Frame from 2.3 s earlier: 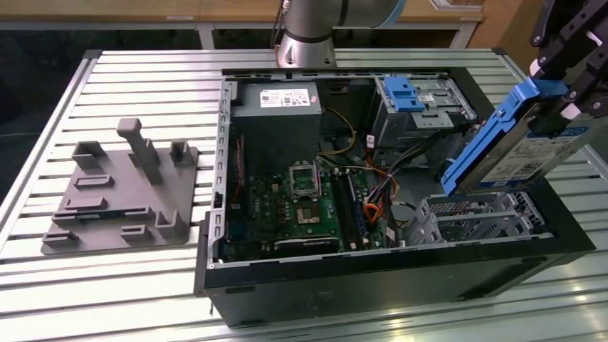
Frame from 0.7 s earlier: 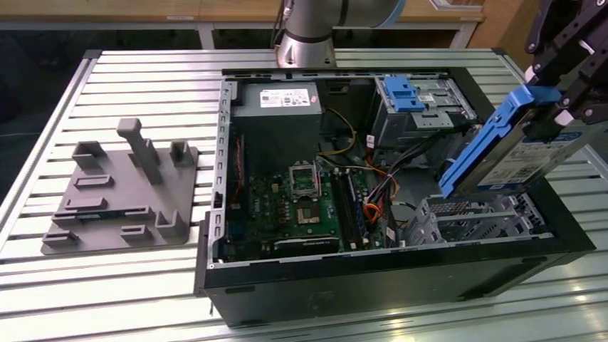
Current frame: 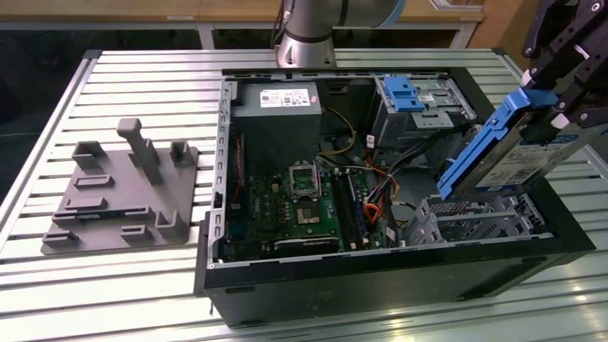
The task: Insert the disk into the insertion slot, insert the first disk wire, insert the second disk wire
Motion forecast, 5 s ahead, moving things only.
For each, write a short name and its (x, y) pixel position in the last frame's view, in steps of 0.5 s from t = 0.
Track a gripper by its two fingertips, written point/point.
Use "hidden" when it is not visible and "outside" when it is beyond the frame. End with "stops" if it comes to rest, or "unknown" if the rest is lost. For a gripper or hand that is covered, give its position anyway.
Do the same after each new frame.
hard disk in blue caddy: (523, 147) (521, 149) (519, 151) (517, 153) (516, 155) (515, 156) (514, 158) (513, 159) stops
gripper: (516, 112)/(530, 134) (514, 115)/(528, 137) (512, 117)/(526, 139) (510, 120)/(524, 141) (509, 122)/(523, 143) (508, 123)/(521, 144) (506, 125)/(520, 146) (505, 126)/(518, 148) (504, 128)/(517, 149) stops

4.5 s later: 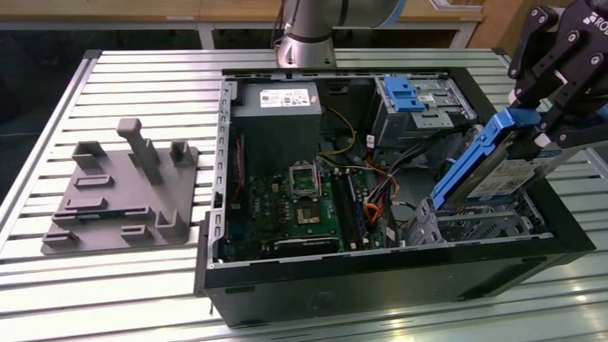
hard disk in blue caddy: (511, 161) (510, 163) (510, 164) (509, 166) (509, 167) (507, 169) (506, 171) (504, 173) (503, 176) (500, 179) (497, 182)
gripper: (503, 129)/(516, 150) (503, 131)/(516, 152) (502, 132)/(515, 154) (502, 133)/(515, 155) (501, 135)/(513, 156) (499, 137)/(512, 158) (497, 139)/(510, 160) (496, 141)/(508, 162) (494, 144)/(506, 165) (491, 147)/(503, 168) (489, 150)/(501, 171)

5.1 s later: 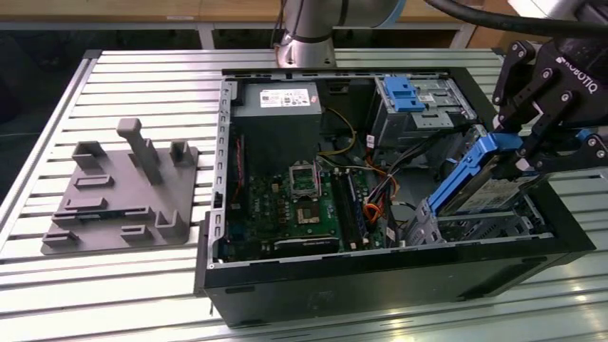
hard disk in blue caddy: (497, 182) (483, 197) (469, 211) (455, 225) (447, 234) stops
gripper: (489, 151)/(500, 171) (485, 155)/(496, 176) (481, 161)/(492, 181) (479, 160)/(492, 185) (477, 152)/(498, 192) (477, 152)/(498, 192) (477, 152)/(498, 192) (477, 152)/(498, 192) (475, 148)/(496, 187) (476, 143)/(496, 180) (481, 153)/(505, 189)

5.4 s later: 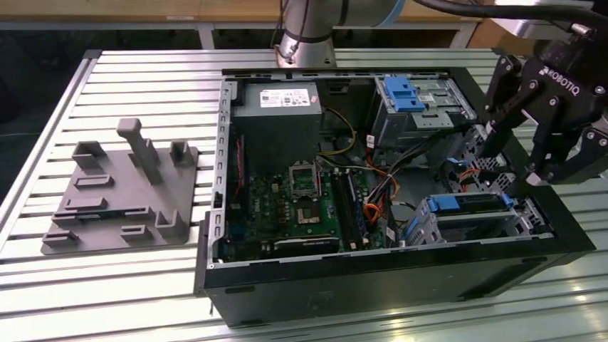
gripper: (486, 160)/(513, 195) (487, 147)/(513, 179) (496, 146)/(522, 176) (501, 147)/(528, 178) (502, 152)/(522, 178) (502, 156)/(517, 178) (498, 152)/(512, 173) (493, 148)/(507, 168) (490, 152)/(503, 171) (488, 155)/(501, 174) (489, 161)/(497, 172)

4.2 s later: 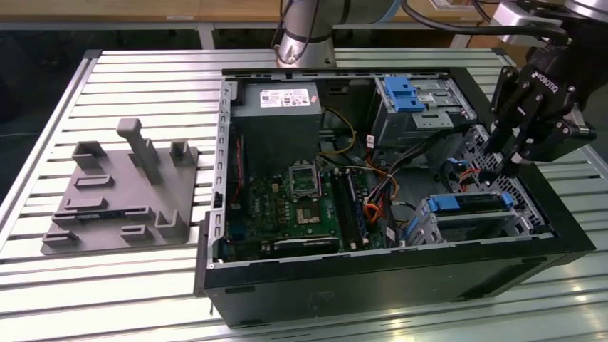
gripper: (489, 153)/(502, 173) (488, 156)/(500, 175) (489, 161)/(497, 172) (489, 163)/(496, 174) (489, 165)/(496, 176) (487, 167)/(494, 178) stops

